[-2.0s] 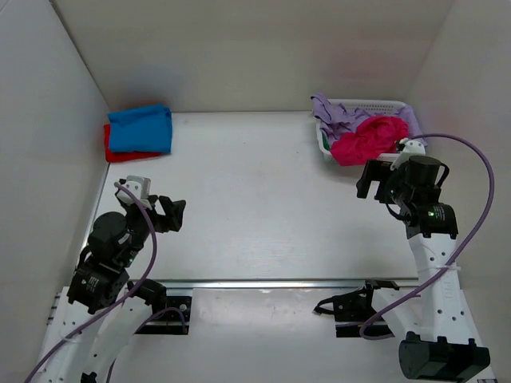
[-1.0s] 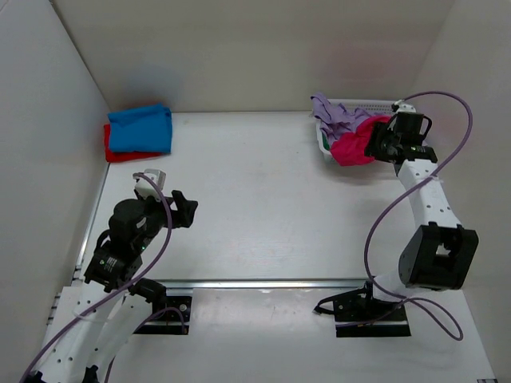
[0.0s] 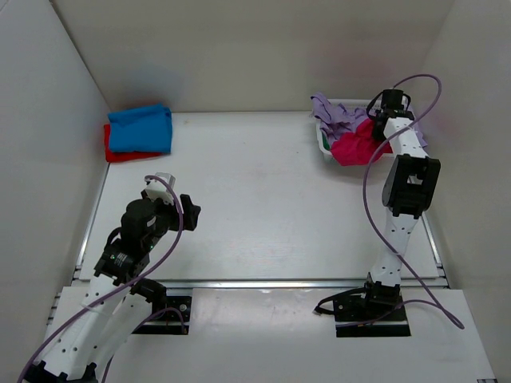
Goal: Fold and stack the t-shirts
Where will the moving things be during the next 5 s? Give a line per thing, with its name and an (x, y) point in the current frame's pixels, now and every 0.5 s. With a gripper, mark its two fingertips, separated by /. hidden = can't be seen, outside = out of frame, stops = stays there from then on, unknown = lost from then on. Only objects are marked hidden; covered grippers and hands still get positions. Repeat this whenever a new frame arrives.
crimson t-shirt: (367, 141) (358, 91) (333, 141) (268, 202) stops
robot's left gripper: (177, 199)/(202, 203) (176, 198)/(201, 201) (151, 187)/(179, 188) (154, 194)/(181, 194) (168, 205)/(193, 205) (174, 203)/(198, 204) (180, 205)/(203, 207) (207, 221)/(225, 223) (229, 233)/(244, 235) (239, 233)/(251, 233) (245, 229)/(245, 229)
robot's right gripper: (379, 140)/(379, 140) (381, 70)/(381, 70) (354, 85)/(354, 85) (248, 170)/(256, 167) (286, 167)/(302, 160) (291, 194)/(304, 185) (294, 199)/(295, 199) (295, 170)/(295, 170) (298, 174)/(298, 174) (302, 177)/(302, 177) (308, 174)/(308, 174)

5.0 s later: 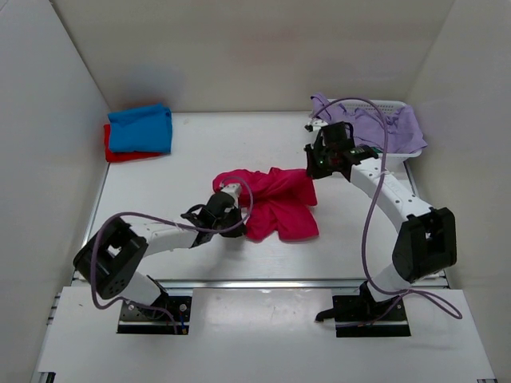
crimson t-shirt: (270, 200) (252, 173) (238, 168) (238, 210) (258, 177) (249, 188) (246, 203) (247, 201) (247, 196) stops
robot's left gripper: (244, 229)/(244, 229) (153, 117)/(153, 117) (111, 92)/(111, 92) (135, 136)/(135, 136) (129, 147)/(129, 147) (99, 127)/(99, 127) (106, 134)/(106, 134) (130, 168)/(152, 165) (198, 213)/(214, 220) (207, 245)/(225, 247) (218, 244)/(227, 244)
robot's right gripper: (308, 174)/(308, 174) (356, 108)/(356, 108) (379, 119)/(379, 119) (340, 152)/(340, 152) (371, 160)/(371, 160) (392, 150)/(392, 150) (357, 138)/(357, 138) (314, 140)/(314, 140) (308, 135)/(314, 134) (321, 159)/(328, 158) (323, 170)/(329, 170)

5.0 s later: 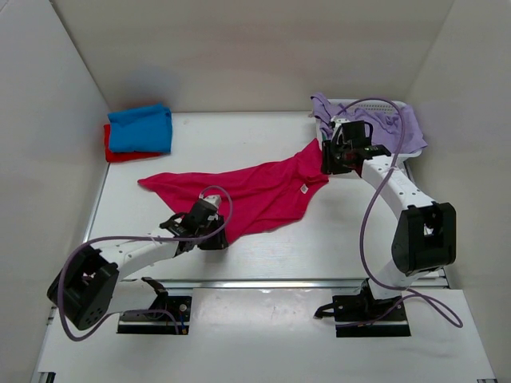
crimson t-shirt: (248, 195) (248, 194) (241, 199) (241, 199) (241, 199) (240, 198) (264, 157) (253, 177) (249, 213) stops
robot's left gripper: (218, 244)/(227, 244) (194, 203)/(194, 203) (169, 194)/(169, 194) (167, 195)/(167, 195) (167, 195)/(167, 195) (161, 184)/(161, 184) (139, 109)/(139, 109) (104, 112)/(104, 112) (161, 153)/(161, 153) (152, 146)/(172, 138) (162, 187)/(183, 183)
robot's right gripper: (323, 170)/(329, 170) (328, 178)/(334, 178) (312, 179)/(318, 180) (307, 166)/(316, 168) (308, 169)/(309, 170) (315, 145)/(315, 145) (387, 86)/(387, 86) (447, 95)/(447, 95) (331, 103)/(331, 103) (298, 106)/(312, 104) (315, 154)/(326, 152)

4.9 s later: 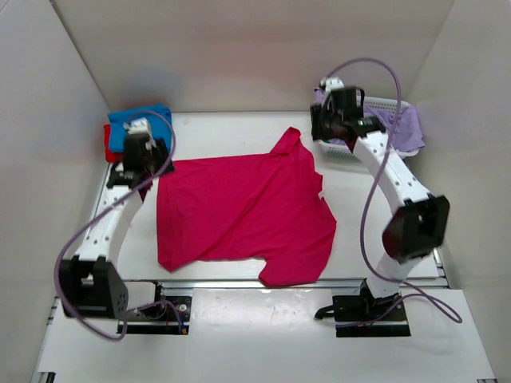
crimson t-shirt: (250, 212) (250, 212) (250, 212) (251, 208) (255, 196) (256, 188) (255, 186) (254, 185) (254, 185) (255, 186) (259, 187)
robot's left gripper: (151, 168)/(171, 162) (169, 225)/(185, 224) (177, 234)/(180, 234) (179, 216)/(180, 215) (179, 198)/(179, 198) (171, 194)/(171, 194) (169, 180)/(170, 180) (166, 186)/(185, 182) (171, 213)/(191, 209) (176, 212)/(186, 211) (178, 205)/(178, 205)
robot's right gripper: (314, 135)/(324, 133) (318, 212)/(328, 212) (320, 221)/(328, 221) (321, 225)/(329, 225) (327, 230)/(327, 230) (349, 202)/(349, 202) (342, 198)/(342, 198) (328, 180)/(336, 180) (305, 223)/(315, 223) (301, 231)/(301, 231) (302, 222)/(302, 222)

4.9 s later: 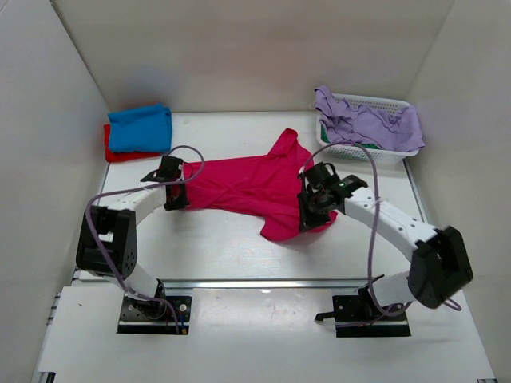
robot's left gripper: (181, 208)/(181, 208) (178, 205)/(178, 205) (179, 205)/(179, 205) (179, 207)/(179, 207) (180, 207)/(180, 207) (175, 203)/(175, 203) (172, 183)/(172, 183) (185, 183)/(185, 183) (188, 181)/(203, 176) (185, 187)/(195, 184) (181, 189)/(192, 186)
robot's right gripper: (301, 230)/(301, 230) (305, 199)/(311, 199) (319, 210)/(322, 210) (310, 212)/(314, 212) (308, 212)/(312, 212) (323, 200)/(323, 200) (346, 212)/(346, 212) (340, 217)/(340, 217) (335, 216)/(335, 216) (332, 213)/(332, 213) (332, 213)/(332, 213)

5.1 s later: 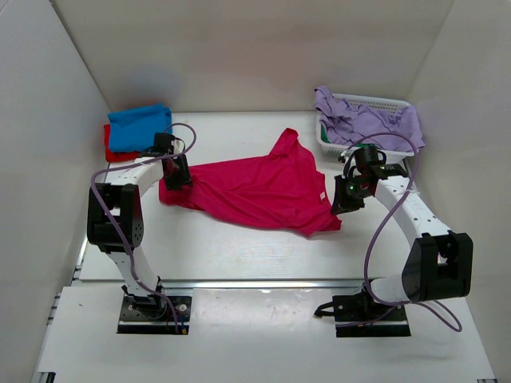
crimson t-shirt: (257, 189) (257, 189) (256, 188) (247, 150) (251, 150) (255, 182) (251, 139) (250, 79) (247, 169) (253, 177) (259, 173)
robot's left gripper: (180, 189)/(192, 186) (184, 191)/(190, 189) (186, 179)/(186, 179) (156, 108)/(156, 108) (100, 84)/(100, 84) (116, 82)/(116, 82) (160, 97)/(160, 97) (137, 65)/(137, 65) (177, 209)/(177, 209) (151, 152)/(151, 152) (124, 77)/(124, 77)
robot's right gripper: (331, 213)/(331, 213) (331, 213)/(331, 213) (333, 211)/(333, 211) (364, 115)/(364, 115) (400, 102)/(400, 102) (373, 70)/(373, 70) (316, 79)/(316, 79) (358, 45)/(358, 45) (317, 215)/(317, 215) (358, 160)/(358, 160) (376, 84)/(376, 84)

